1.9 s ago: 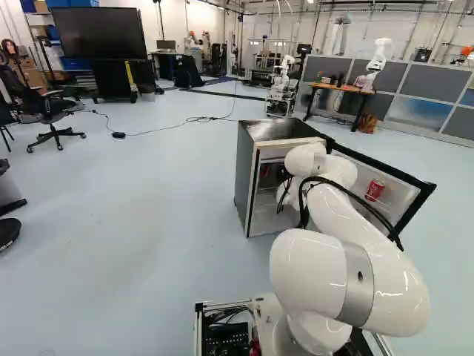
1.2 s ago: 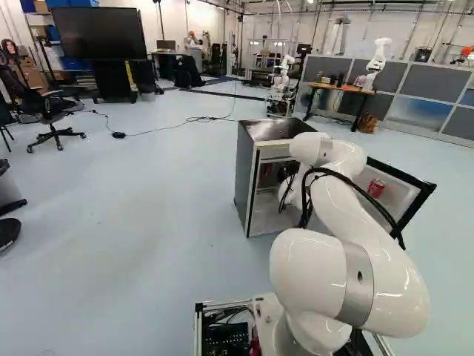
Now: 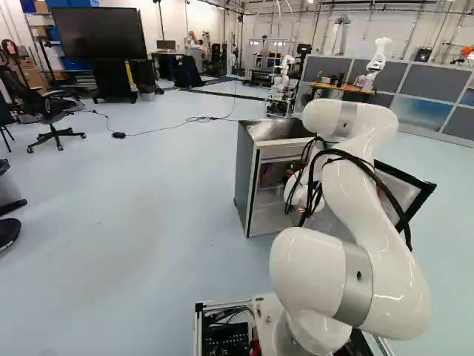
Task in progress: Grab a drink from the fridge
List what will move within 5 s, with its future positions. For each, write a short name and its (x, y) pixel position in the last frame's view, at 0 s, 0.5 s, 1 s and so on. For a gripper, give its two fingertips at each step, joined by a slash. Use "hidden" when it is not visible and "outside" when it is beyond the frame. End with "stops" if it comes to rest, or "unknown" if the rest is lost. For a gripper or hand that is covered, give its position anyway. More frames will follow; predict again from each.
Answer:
red soda can: (291, 175) (292, 175) (293, 175) (293, 176) (294, 175) (295, 173) (296, 165) (297, 157) (298, 149) (298, 139) (297, 133)
robot gripper: (286, 174)/(296, 174) (287, 174)/(297, 174) (287, 174)/(298, 174) (287, 174)/(299, 175) (288, 173)/(300, 174) (288, 171)/(301, 172) (289, 164)/(302, 164) (290, 156)/(303, 157) (291, 148)/(304, 149) (291, 138)/(304, 138) (291, 132)/(304, 133)

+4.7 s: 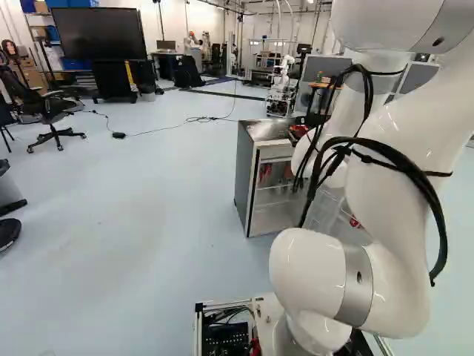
robot gripper: (291, 133)/(304, 134) (291, 131)/(304, 132) (291, 129)/(303, 129) (290, 126)/(302, 127) (289, 127)/(301, 128) (286, 127)/(303, 128) (284, 127)/(306, 129) (287, 125)/(310, 127) (297, 120)/(320, 122) (313, 113)/(335, 116) (329, 113)/(352, 117)

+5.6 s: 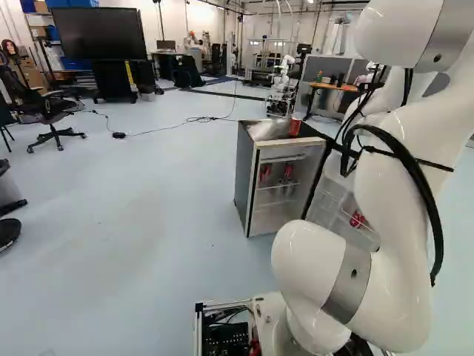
black mini fridge door: (360, 203) (360, 203) (360, 203) (360, 203) (360, 203) (360, 203) (360, 203) (360, 203) (344, 209) (317, 212) (294, 203)
robot gripper: (350, 113)/(371, 117) (359, 121)/(379, 126) (368, 129)/(388, 134) (378, 137)/(396, 142) (384, 152)/(401, 157) (390, 166)/(405, 172) (393, 182)/(407, 187) (388, 185)/(404, 191) (374, 185)/(392, 190) (361, 182)/(380, 187) (357, 187)/(376, 190)

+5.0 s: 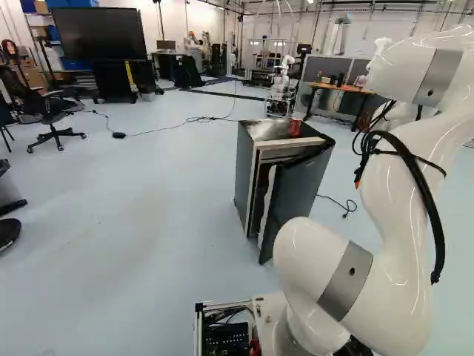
black mini fridge door: (294, 203) (289, 191) stops
robot gripper: (357, 187)/(376, 190) (354, 191)/(373, 193) (352, 190)/(371, 192) (347, 187)/(367, 190) (340, 182)/(360, 186) (330, 180)/(351, 184) (321, 177)/(341, 182) (311, 174)/(332, 179) (301, 171)/(322, 175) (290, 168)/(313, 172) (287, 164)/(308, 168)

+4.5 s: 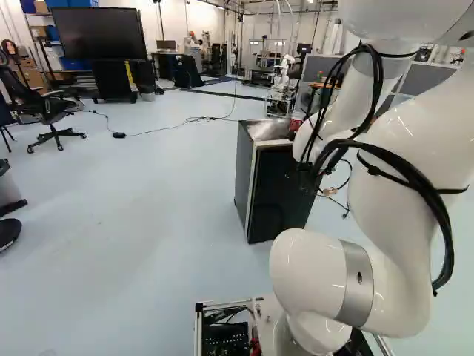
robot gripper: (290, 168)/(313, 172) (287, 164)/(308, 168) (283, 160)/(304, 164) (280, 157)/(300, 161) (279, 155)/(299, 159) (278, 154)/(298, 158) stops

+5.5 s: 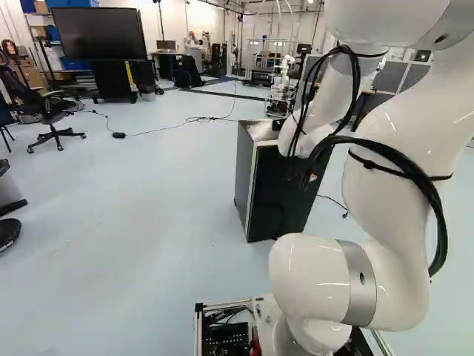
robot gripper: (281, 150)/(303, 154) (285, 146)/(308, 149) (285, 142)/(308, 145) (285, 139)/(308, 141) (284, 135)/(307, 137) (284, 132)/(307, 134) (284, 129)/(306, 131) (284, 127)/(306, 129) (286, 127)/(304, 128) (289, 127)/(301, 128) (289, 122)/(301, 122)

